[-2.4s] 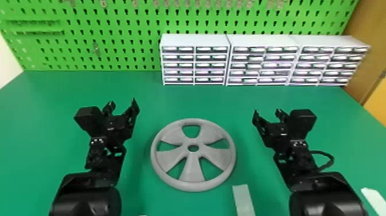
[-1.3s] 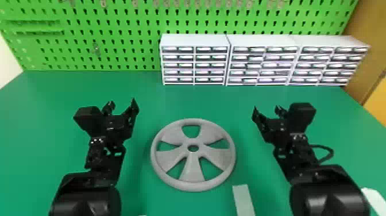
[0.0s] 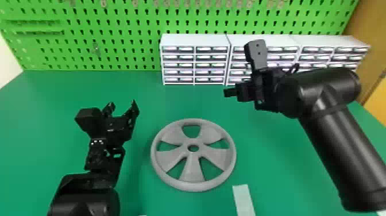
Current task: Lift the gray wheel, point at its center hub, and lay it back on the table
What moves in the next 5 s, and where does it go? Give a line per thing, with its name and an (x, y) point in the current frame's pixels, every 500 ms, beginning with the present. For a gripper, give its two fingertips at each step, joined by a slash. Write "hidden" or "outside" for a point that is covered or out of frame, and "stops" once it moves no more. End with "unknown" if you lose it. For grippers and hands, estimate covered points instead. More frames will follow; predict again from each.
robot's left gripper: (116, 102)/(135, 100) (117, 103)/(136, 101) (119, 100)/(138, 99) (122, 97)/(141, 97) (124, 96)/(143, 96) (125, 93)/(144, 94) (126, 92)/(146, 93) stops
robot's right gripper: (226, 90)/(243, 86) (216, 100)/(233, 97) (217, 110)/(234, 106) (222, 117)/(240, 113) (222, 120)/(240, 117) (220, 131)/(238, 127) (219, 136)/(236, 132) (217, 140)/(234, 135) (218, 142)/(235, 137) (221, 143)/(233, 139) (227, 141)/(230, 140)

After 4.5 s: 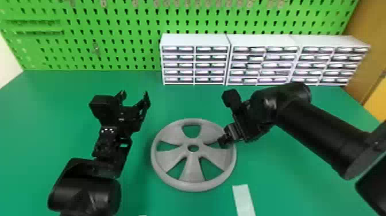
gray wheel: (193, 154) (196, 156) (198, 156) (199, 154) (192, 145) (185, 120) (180, 103) (176, 93) (176, 87) (182, 79) (191, 70)
robot's right gripper: (221, 143)/(233, 139) (227, 141)/(230, 140) (228, 139)/(230, 138) (229, 138)/(231, 137) (221, 131)/(224, 130) (214, 108)/(216, 107) (212, 92)/(215, 91) (211, 80)/(213, 79) (215, 75)/(218, 75) (224, 67)/(227, 67) (236, 61)/(240, 61)

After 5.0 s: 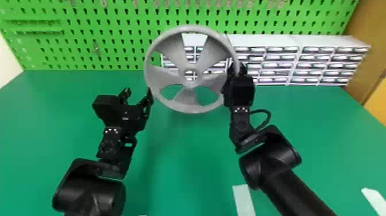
gray wheel: (191, 70) (198, 65) (201, 65) (202, 65) (201, 65) (199, 65) (197, 66) stops
robot's left gripper: (132, 88)/(150, 89) (134, 88)/(152, 88) (137, 90)/(146, 89) (150, 95)/(151, 94) (190, 105)/(190, 105) (197, 99)/(197, 99) (193, 86)/(193, 86) (194, 75)/(195, 75) (192, 71)/(193, 71) stops
robot's right gripper: (236, 61)/(240, 61) (246, 57)/(250, 57) (248, 57)/(252, 57) (249, 57)/(253, 57) (248, 56)/(252, 56) (246, 57)/(250, 57) (243, 58)/(247, 58) stops

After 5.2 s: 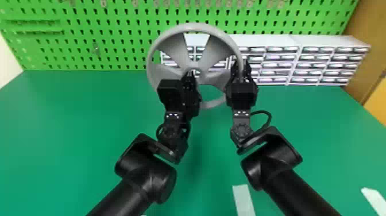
gray wheel: (195, 67) (194, 67) (194, 66) (194, 66) (195, 66) (198, 66) (199, 68) (201, 68) (201, 71) (199, 78) (200, 94)
robot's left gripper: (193, 72)/(193, 72) (193, 71)/(193, 71) (193, 72)/(193, 72) (193, 72)/(193, 72) (194, 73)/(194, 73) (194, 78)/(195, 78) (185, 82)/(185, 82) (182, 82)/(182, 82) stops
robot's right gripper: (241, 58)/(245, 58) (240, 58)/(244, 58) (240, 58)/(244, 58) (241, 57)/(245, 57) (242, 57)/(246, 57) (244, 58)/(248, 58) (245, 59)/(249, 59) (246, 55)/(250, 55) (241, 60)/(244, 59) (240, 67)/(243, 66) (236, 83)/(239, 82)

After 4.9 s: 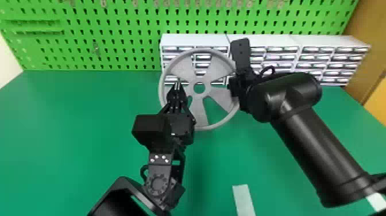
gray wheel: (200, 89) (203, 113) (207, 137) (208, 153) (209, 157) (209, 158) (209, 159) (207, 162) stops
robot's left gripper: (180, 83)/(181, 83) (180, 82)/(181, 82) (181, 81)/(182, 81) (181, 82)/(182, 82) (182, 81)/(182, 81) (182, 81)/(183, 81) (182, 81)/(182, 81) (182, 81)/(182, 81) (181, 80)/(182, 80) (180, 81)/(181, 81) (168, 82)/(168, 82)
robot's right gripper: (238, 78)/(241, 78) (237, 99)/(240, 98) (240, 122)/(243, 121) (239, 139)/(242, 138) (240, 144)/(242, 143) (239, 146)/(242, 145) (239, 146)/(242, 145) (233, 149)/(250, 144) (230, 149)/(255, 142) (231, 147)/(256, 140) (233, 136)/(258, 133)

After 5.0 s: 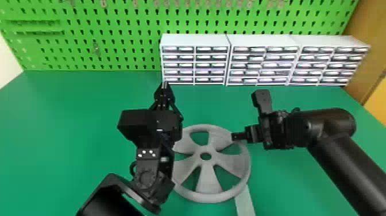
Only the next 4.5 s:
robot's left gripper: (168, 82)/(168, 82) (139, 80)/(140, 80) (112, 82)/(122, 82) (95, 87)/(115, 87) (93, 88)/(115, 88) (101, 90)/(123, 89) (102, 90)/(124, 89) (101, 75)/(122, 75) outside outside
robot's right gripper: (233, 136)/(258, 133) (235, 109)/(260, 105) (239, 86)/(265, 83) (245, 79)/(273, 77) (256, 81)/(286, 80) (260, 85)/(290, 83) (260, 85)/(290, 83) (263, 69)/(294, 67) outside outside

